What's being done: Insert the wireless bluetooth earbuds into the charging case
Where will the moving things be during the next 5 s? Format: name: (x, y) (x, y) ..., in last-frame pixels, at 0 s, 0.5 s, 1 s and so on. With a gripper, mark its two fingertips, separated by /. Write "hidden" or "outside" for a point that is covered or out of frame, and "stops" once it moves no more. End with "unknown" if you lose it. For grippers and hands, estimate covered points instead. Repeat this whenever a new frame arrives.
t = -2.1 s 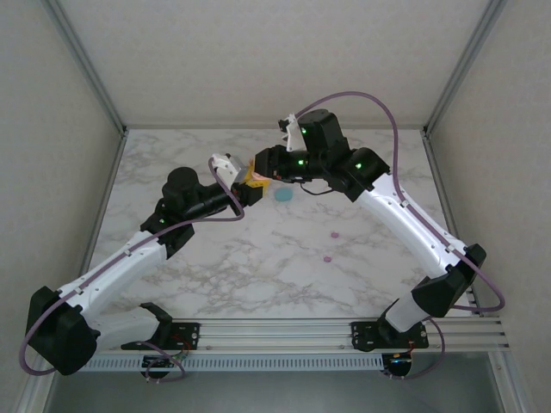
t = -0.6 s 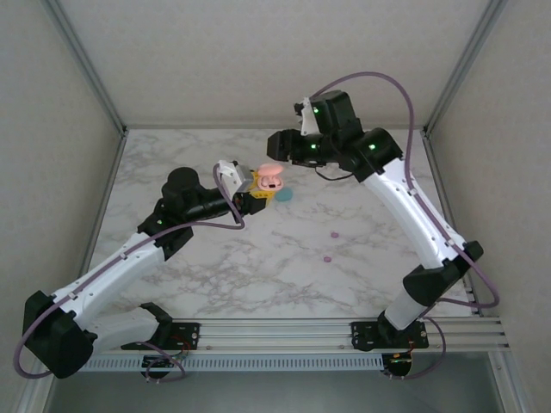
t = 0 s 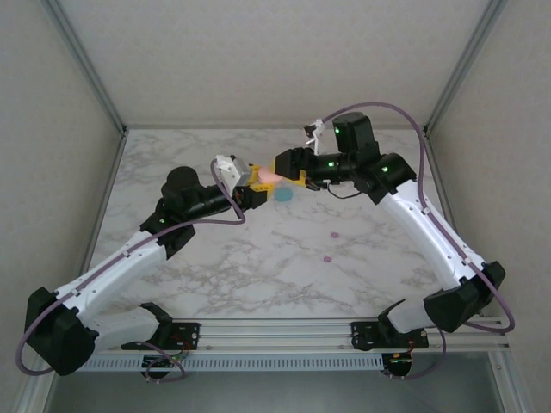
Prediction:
peach charging case: (269, 176) (269, 169) (269, 172) (292, 180) (303, 199) (299, 207) (302, 208) stops
robot's left gripper: (267, 172)/(273, 182) (270, 166)/(276, 176) (271, 170)/(276, 180) (264, 168)/(275, 187) (229, 158)/(250, 172) (211, 161)/(235, 168) (205, 162)/(229, 163) (190, 177)/(214, 174) (177, 185)/(204, 182) (180, 190)/(204, 188) (183, 192)/(203, 190)
robot's right gripper: (270, 170)/(283, 177) (267, 170)/(270, 177) (269, 172)/(271, 178) (287, 168)/(289, 174) (299, 203)/(304, 208) (293, 206)/(298, 210) (295, 207)/(306, 215) (304, 196)/(322, 205) (312, 194)/(330, 203) (314, 196)/(333, 206) (314, 198)/(333, 208)

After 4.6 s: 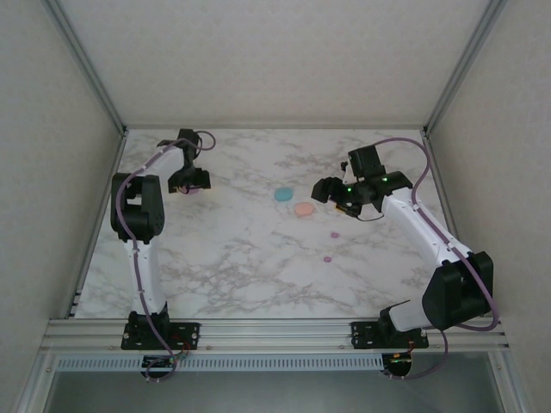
purple charging case: (190, 187) (192, 187) (193, 187) (242, 182) (260, 214) (263, 208) (263, 208) (266, 205) (277, 183) (282, 163) (281, 162)
robot's left gripper: (181, 191)/(203, 189) (183, 192)/(203, 190) (191, 191)/(206, 190) (237, 181)/(249, 191) (260, 204)/(262, 223) (264, 197)/(266, 217) (264, 197)/(266, 217) (263, 194)/(266, 219) (249, 174)/(267, 195) (259, 161)/(279, 176) (273, 156)/(287, 169)
robot's right gripper: (314, 197)/(333, 207) (314, 198)/(333, 208) (313, 200)/(332, 210) (310, 189)/(326, 200) (289, 181)/(298, 190) (270, 202)/(278, 207) (263, 201)/(271, 206) (264, 201)/(266, 202) (280, 178)/(281, 181) (287, 159)/(287, 162) (285, 159)/(286, 162)

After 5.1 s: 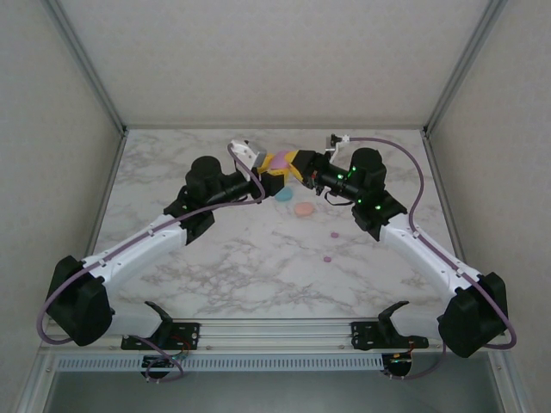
purple charging case: (281, 162) (281, 171) (281, 186) (282, 187) (278, 179) (276, 168) (275, 166) (273, 166) (273, 167) (276, 175) (278, 179)
robot's left gripper: (277, 158)/(287, 169) (279, 170)/(284, 179) (280, 185)/(282, 196) (280, 185)/(282, 196) (272, 172)/(279, 192) (269, 159)/(278, 179) (272, 160)/(279, 177) (272, 161)/(279, 178) (272, 163)/(277, 175) (273, 172)/(277, 184) (278, 179)/(281, 190)
robot's right gripper: (285, 159)/(286, 162) (285, 164)/(291, 173) (281, 183)/(287, 188) (285, 185)/(288, 189) (284, 180)/(286, 184) (283, 166)/(283, 170) (281, 165)/(281, 170) (280, 164)/(280, 170) (279, 165)/(279, 170) (288, 162)/(295, 170) (287, 192)/(299, 184)

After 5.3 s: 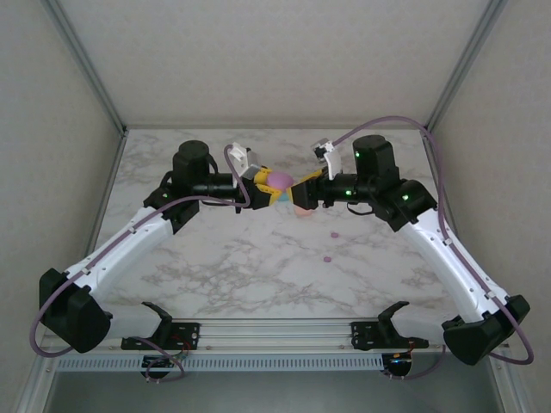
purple charging case: (279, 181) (279, 180) (279, 177) (274, 175) (265, 170) (263, 168) stops
purple earbud: (327, 259) (327, 259) (327, 259) (327, 259) (327, 259) (327, 259) (327, 259) (321, 262) (311, 266) stops
robot's left gripper: (279, 180)/(281, 191) (278, 179)/(280, 190) (277, 182)/(280, 193) (273, 180)/(277, 190) (264, 174)/(269, 184) (261, 171)/(267, 182) stops
robot's right gripper: (287, 192)/(299, 183) (286, 190)/(299, 182) (288, 172)/(305, 168) (295, 166)/(320, 164) (338, 208)/(354, 213) (326, 251)/(340, 257) (318, 256)/(330, 262) (314, 253)/(325, 258) (308, 245)/(320, 249) (304, 257)/(317, 259) (297, 253)/(311, 253)

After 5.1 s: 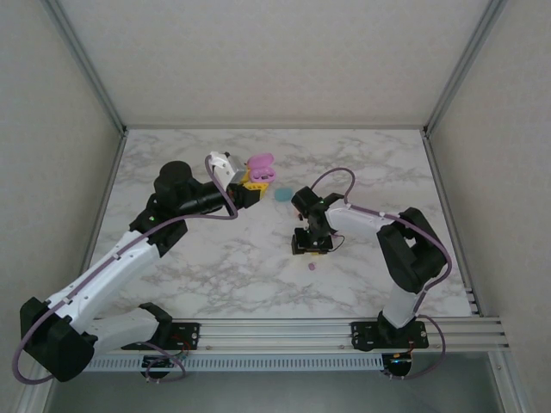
purple earbud: (312, 267) (309, 268) (310, 270) (309, 271) (311, 271) (299, 278) (300, 279) (300, 279) (300, 279) (301, 278) (299, 274)
robot's right gripper: (297, 254)/(310, 254) (301, 266)/(313, 265) (297, 270)/(309, 270) (298, 266)/(312, 265) (298, 272)/(311, 271) (293, 277)/(305, 276) (296, 276)/(308, 276) (295, 273)/(307, 275) stops

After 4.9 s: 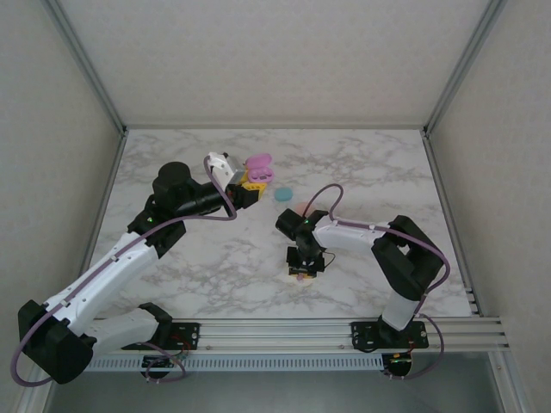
purple charging case: (259, 168) (258, 168) (257, 168) (256, 168) (254, 171) (255, 176) (258, 178) (261, 179) stops
purple earbud: (300, 277) (294, 263) (289, 249) (284, 235) (279, 218) (276, 199) (271, 190) (267, 185) (264, 183) stops
robot's left gripper: (257, 172)/(264, 182) (258, 172)/(264, 182) (258, 172)/(264, 182) (253, 172)/(260, 181) (251, 174)/(257, 183) (253, 180)/(259, 189) (256, 182)/(262, 192) (259, 183)/(264, 193) stops
robot's right gripper: (295, 276)/(302, 277) (295, 276)/(301, 276) (297, 275)/(300, 276) (282, 231)/(284, 232) (277, 214)/(278, 215) (275, 194)/(276, 195) (270, 183)/(271, 186) (269, 178)/(270, 181) (263, 177)/(264, 179) stops

